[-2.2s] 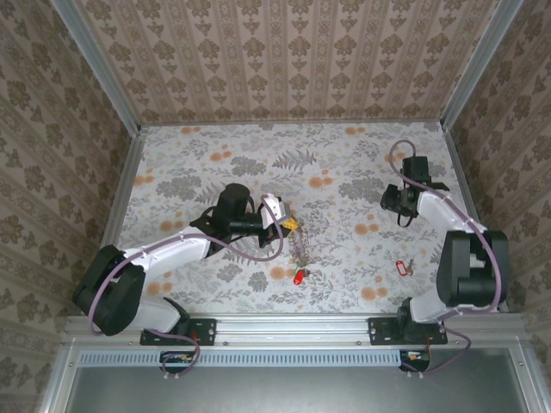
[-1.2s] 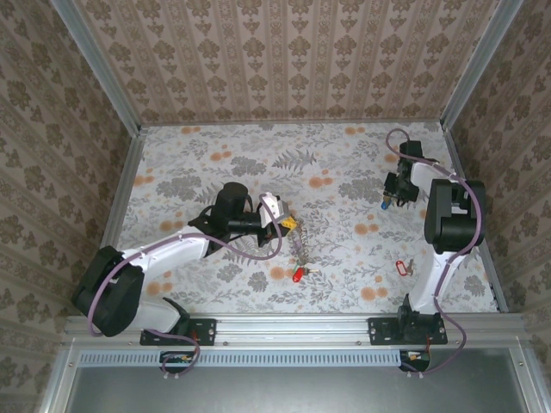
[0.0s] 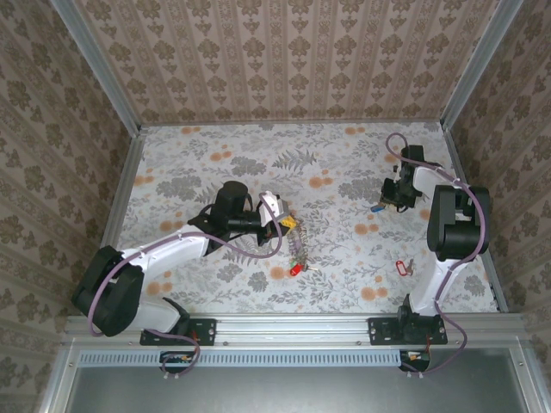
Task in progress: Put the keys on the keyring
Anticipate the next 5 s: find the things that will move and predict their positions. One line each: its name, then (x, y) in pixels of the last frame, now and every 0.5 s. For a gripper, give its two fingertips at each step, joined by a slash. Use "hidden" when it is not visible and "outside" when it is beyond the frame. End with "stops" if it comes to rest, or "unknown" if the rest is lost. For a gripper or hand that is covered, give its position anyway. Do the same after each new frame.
key with blue tag: (379, 207) (378, 204) (373, 201) (363, 207) (352, 217) (341, 226) stops
robot's right gripper: (384, 201)/(388, 203) (384, 204)/(389, 206) (380, 202)/(381, 202) (356, 211)/(357, 211) (349, 226)/(349, 226) (344, 225)/(349, 225) (345, 230)/(351, 230) (347, 227)/(349, 227) stops

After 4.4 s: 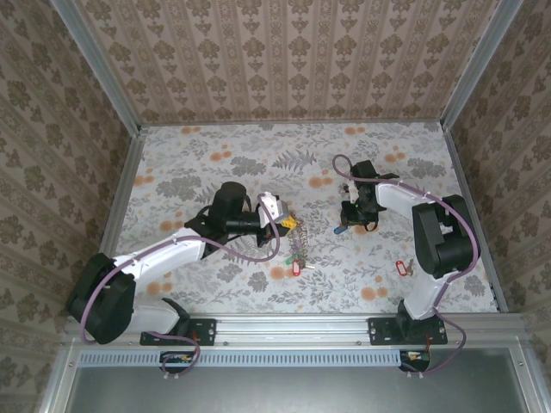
key with blue tag: (342, 228) (342, 228) (342, 228) (342, 228) (342, 224) (334, 214) (321, 219) (308, 224) stops
robot's right gripper: (345, 223)/(350, 223) (346, 224)/(350, 224) (346, 224)/(350, 224) (347, 225)/(349, 225) (348, 218)/(348, 218) (336, 207)/(336, 207) (317, 218)/(317, 217) (306, 224)/(306, 224) (301, 219)/(301, 219) (305, 216)/(305, 215) (308, 215)/(309, 214)

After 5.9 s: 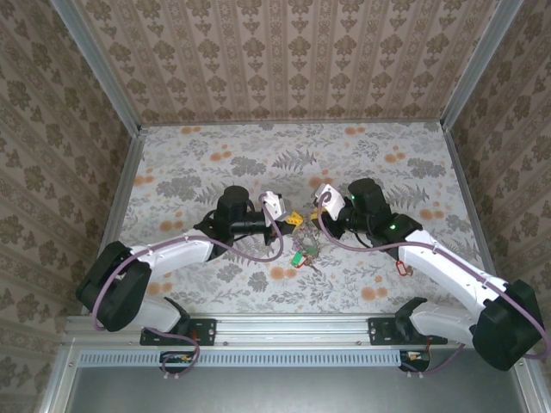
robot's right gripper: (312, 216)/(315, 211) (311, 220)/(314, 213) (309, 224)/(311, 218) (308, 224)/(309, 221) (309, 223)/(309, 223) (309, 220)/(310, 219) (312, 222)/(313, 221) (311, 221)/(311, 220) (311, 220)/(311, 219) (314, 227)/(316, 222) (311, 222)/(312, 217)

